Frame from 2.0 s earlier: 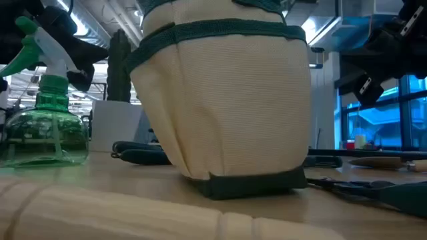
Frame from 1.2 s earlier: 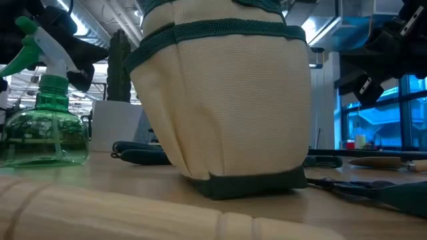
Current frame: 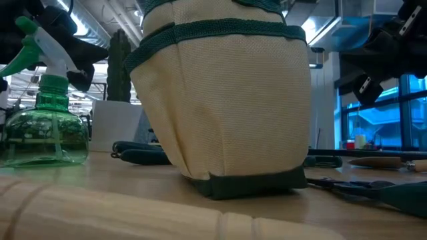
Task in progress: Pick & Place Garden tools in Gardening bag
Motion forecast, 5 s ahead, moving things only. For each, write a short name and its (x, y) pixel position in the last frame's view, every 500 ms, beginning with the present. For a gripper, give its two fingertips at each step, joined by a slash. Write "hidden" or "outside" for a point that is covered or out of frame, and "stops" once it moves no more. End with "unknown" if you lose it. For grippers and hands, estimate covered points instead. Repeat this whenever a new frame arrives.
robot's left gripper: (107, 54)/(106, 54) (107, 54)/(106, 53) (108, 8)/(108, 7) outside (146, 25)/(147, 17) (158, 94)/(161, 85) (162, 117)/(165, 113) (152, 134)/(153, 132) (157, 129)/(158, 123) (148, 141)/(147, 138) (150, 141)/(148, 139)
robot's right gripper: (339, 56)/(339, 56) (335, 22)/(335, 22) outside outside outside/(309, 17) (317, 6)/(324, 26) (323, 4)/(328, 25) (328, 7)/(333, 27) (329, 7)/(333, 27) (329, 7)/(333, 28) (327, 10)/(332, 29)

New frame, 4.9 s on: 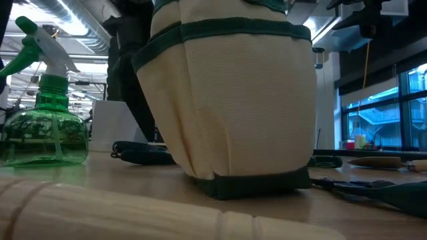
robot's left gripper: (151, 141)/(150, 139) (147, 154)/(146, 154) (144, 160)/(144, 160) (169, 86)/(172, 85) outside outside outside (215, 7)/(224, 2) outside outside outside
robot's right gripper: (327, 9)/(332, 29) (326, 10)/(332, 29) (327, 9)/(332, 29) (328, 10)/(331, 29) (327, 10)/(331, 29) outside/(340, 19) outside/(346, 15) stops

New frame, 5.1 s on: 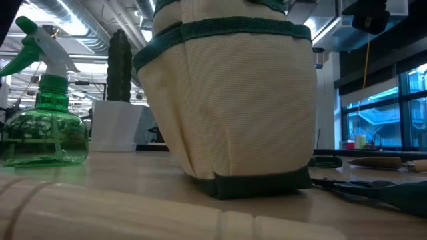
robot's left gripper: outside outside (202, 37)/(211, 35) (205, 70)/(213, 68) (199, 67)/(223, 62) (173, 7)/(187, 2) outside outside outside outside outside
robot's right gripper: outside/(343, 13) outside/(345, 16) outside/(347, 15) outside/(347, 15) outside/(347, 15) outside/(348, 16) outside/(348, 16) outside/(349, 18) outside/(347, 21) stops

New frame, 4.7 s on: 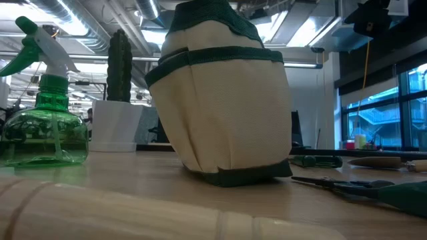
beige canvas gardening bag with green trim: (221, 97) (221, 97) (221, 97) (221, 97) (221, 97) (221, 97) (221, 97) (221, 97) (223, 97) (233, 97) (241, 100)
green spray bottle: (45, 101) (45, 101) (45, 101) (45, 101) (45, 101) (87, 73) (139, 38) (192, 3) (203, 3) (216, 8) (221, 40)
robot's left gripper: outside outside (28, 12)/(65, 7) (40, 37)/(75, 35) (31, 52)/(67, 50) (33, 58)/(57, 56) (85, 23)/(91, 21) outside outside outside (204, 17)/(208, 13)

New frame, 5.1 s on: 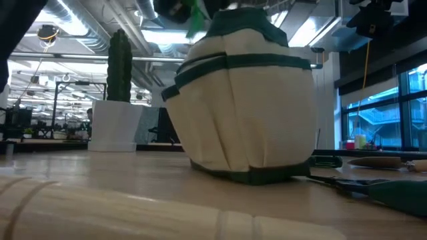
beige canvas gardening bag with green trim: (241, 101) (233, 104) (228, 106) stops
green spray bottle: (222, 47) (217, 67) (214, 84) (213, 93) stops
robot's left gripper: (204, 23)/(209, 19) (198, 46)/(202, 43) (200, 49)/(204, 46) (194, 48)/(209, 37) (210, 5)/outside outside outside outside outside outside outside
robot's right gripper: (352, 3)/(348, 26) (352, 3)/(348, 26) (352, 3)/(348, 26) (352, 3)/(348, 26) (353, 4)/(348, 26) (364, 18)/(365, 39) (374, 30)/(383, 49) (364, 33)/(373, 53) (357, 35)/(369, 54) (376, 51)/(391, 65) (371, 53)/(386, 67)

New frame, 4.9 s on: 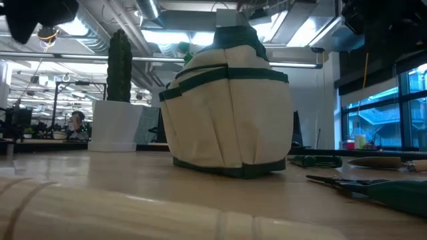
wooden-handled garden tool: hidden hidden hidden hidden hidden (10, 157) (38, 156) (70, 166) stops
robot's left gripper: outside/(8, 43) outside outside outside outside outside/(6, 164) (54, 126)/(59, 124) (74, 113)/(74, 113) (93, 119)/(93, 119) (118, 119)/(119, 118) (87, 148)/(105, 145)
robot's right gripper: (371, 53)/(386, 67) (373, 54)/(388, 68) (371, 55)/(386, 68) (370, 55)/(385, 68) (370, 55)/(385, 68) (369, 55)/(384, 68) (355, 40)/(366, 57) (356, 39)/(367, 57) (354, 40)/(364, 57) stops

